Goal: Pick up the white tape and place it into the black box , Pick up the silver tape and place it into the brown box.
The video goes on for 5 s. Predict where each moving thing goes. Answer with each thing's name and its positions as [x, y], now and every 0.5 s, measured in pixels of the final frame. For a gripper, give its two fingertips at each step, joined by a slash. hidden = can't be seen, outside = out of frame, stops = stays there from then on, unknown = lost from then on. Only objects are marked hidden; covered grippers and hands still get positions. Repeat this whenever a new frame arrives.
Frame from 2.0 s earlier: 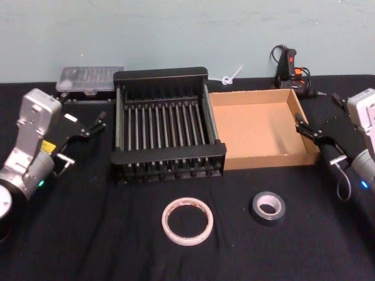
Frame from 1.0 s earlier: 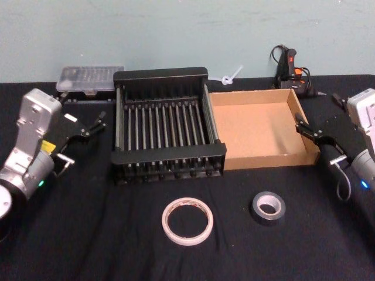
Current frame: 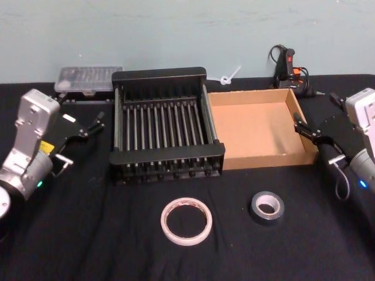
silver tape roll: [268, 208] [268, 208] [268, 208] [268, 208] [268, 208] [268, 208] [268, 208] [268, 208] [268, 208] [270, 204] [272, 200]
robot's right gripper: [298, 113]/[332, 96] [294, 114]/[328, 98] [288, 126]/[321, 110] [280, 157]/[311, 140] [275, 186]/[304, 167] [269, 196]/[296, 178] [267, 201]/[294, 182] [266, 202]/[292, 184] [268, 200]/[289, 185] [275, 196]/[284, 189] [278, 194]/[283, 191]

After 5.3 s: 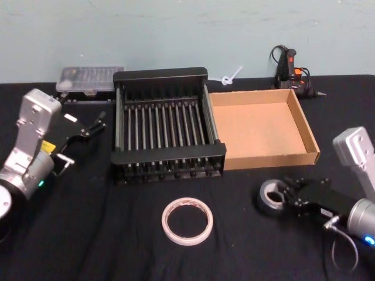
silver tape roll: [274, 197] [277, 157] [270, 124] [258, 110] [251, 116] [250, 125] [253, 127] stops
robot's right gripper: [279, 184]/[284, 181] [284, 144]/[289, 141] [278, 111]/[283, 109] [266, 100]/[271, 98] [259, 106]/[264, 105] [257, 106]/[265, 103] [250, 108]/[271, 101] [247, 109]/[275, 100] [251, 106]/[279, 96] [263, 118]/[291, 104] [256, 163]/[280, 141]

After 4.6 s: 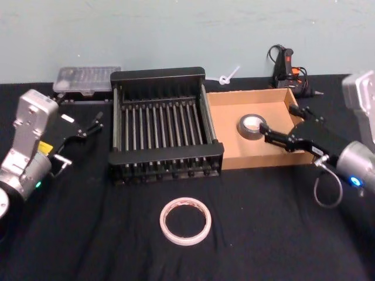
robot's right gripper: [264, 125]/[291, 109] [251, 172]/[274, 149] [221, 199]/[241, 172] [197, 204]/[214, 175] [184, 210]/[200, 180] [183, 217]/[198, 186] [184, 219]/[199, 188] [184, 219]/[199, 189] [185, 216]/[197, 191] [190, 208]/[194, 199] [192, 205]/[194, 202]

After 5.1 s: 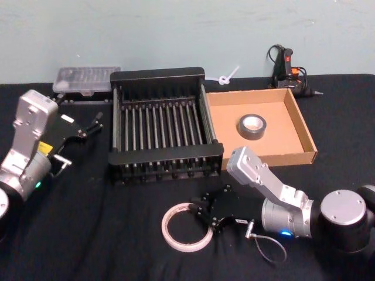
white tape roll: [187, 227] [190, 215] [192, 178] [194, 140] [191, 112] [179, 105] [177, 111] [178, 116] [179, 129] stops
robot's right gripper: [192, 205]/[194, 202] [195, 193]/[197, 189] [199, 163]/[201, 160] [205, 120]/[207, 117] [205, 93]/[208, 91] [194, 89]/[197, 87] [189, 96]/[191, 94] [189, 98]/[192, 96] [183, 101]/[195, 92] [177, 105]/[200, 88] [180, 106]/[204, 87]

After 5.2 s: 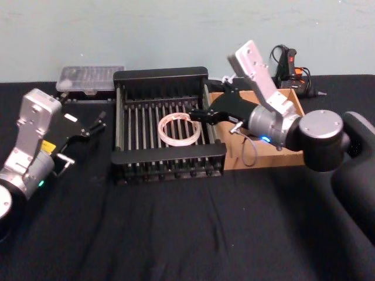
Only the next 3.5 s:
robot's right gripper: [187, 105]/[212, 85] [219, 103]/[245, 83] [266, 96]/[298, 81] [293, 96]/[328, 84] [291, 101]/[325, 88] stops

